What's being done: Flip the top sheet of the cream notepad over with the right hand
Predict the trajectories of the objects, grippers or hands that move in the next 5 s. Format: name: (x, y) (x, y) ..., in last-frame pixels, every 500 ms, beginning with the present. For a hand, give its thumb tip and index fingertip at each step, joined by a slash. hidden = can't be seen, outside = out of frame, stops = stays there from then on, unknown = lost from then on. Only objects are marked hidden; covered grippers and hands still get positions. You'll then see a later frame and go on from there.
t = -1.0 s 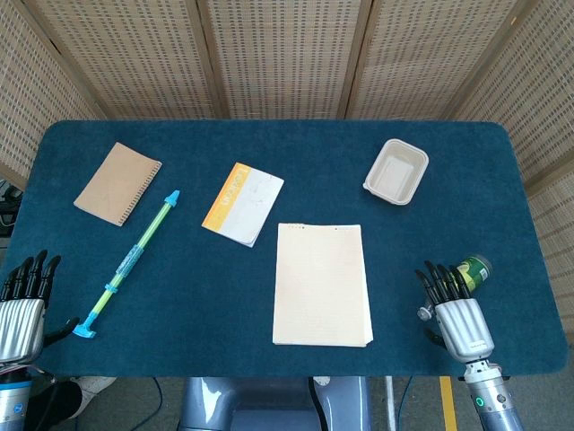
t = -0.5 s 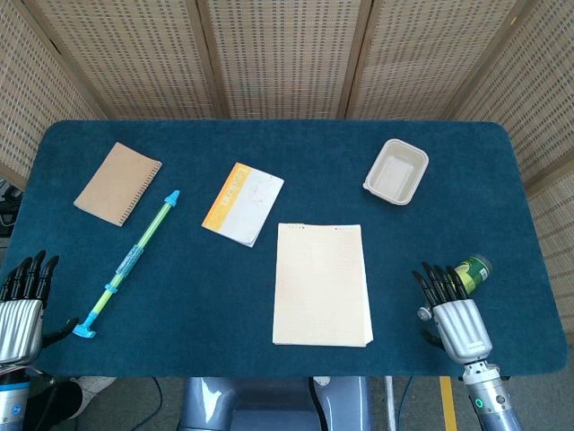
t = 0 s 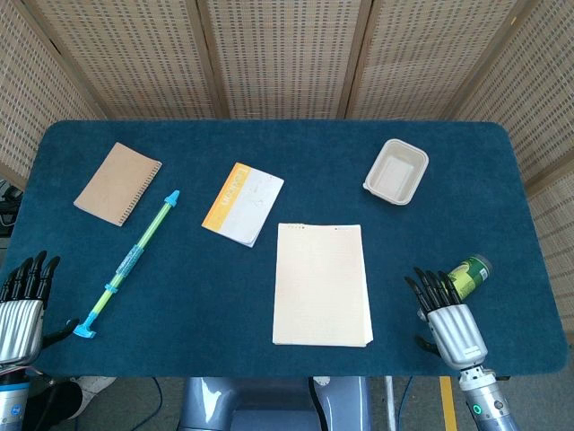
cream notepad: (321, 285) (321, 285) (321, 285) (321, 285) (321, 285) (321, 285) (321, 283) (318, 270) (314, 256) stops
right robot hand: (415, 338)/(404, 277) (389, 352)/(374, 293) (359, 360)/(340, 305) (344, 358)/(328, 305) (340, 354)/(325, 303) (338, 350)/(325, 300) (339, 345)/(326, 298) (337, 330)/(325, 289) (332, 312)/(322, 272) (333, 307)/(322, 265) (330, 302)/(316, 254)

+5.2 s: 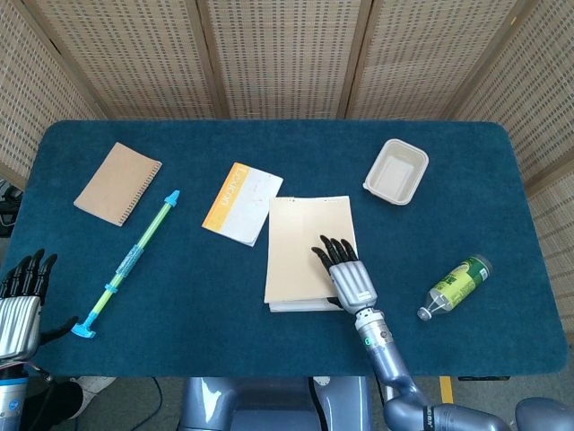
cream notepad: (313, 254) (317, 262) (324, 275) (336, 296) (349, 321) (360, 338) (361, 339) (359, 336) (354, 322) (350, 307) (347, 294)
left robot hand: (77, 317)/(56, 254) (79, 318)/(59, 255) (81, 319)/(62, 256) (83, 320)/(64, 257) (84, 321)/(66, 258) (84, 321)/(67, 258) (82, 319)/(65, 256) (82, 318)/(65, 255) (79, 315)/(62, 253) (75, 312)/(56, 251) (73, 311)/(53, 250)
right robot hand: (327, 299)/(312, 249) (328, 288)/(317, 266) (341, 304)/(326, 283) (356, 329)/(339, 306) (375, 356)/(356, 332) (385, 377)/(365, 353) (377, 349)/(357, 324) (366, 296)/(352, 276) (349, 248)/(338, 230) (335, 215)/(326, 198) (331, 205)/(321, 176)

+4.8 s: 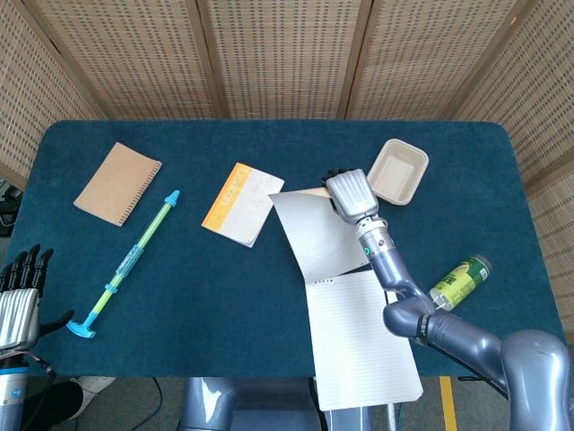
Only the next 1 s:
cream notepad: (348, 300) (346, 286) (346, 286)
right robot hand: (330, 198)/(323, 184) (334, 215)/(318, 164) (344, 226)/(329, 170)

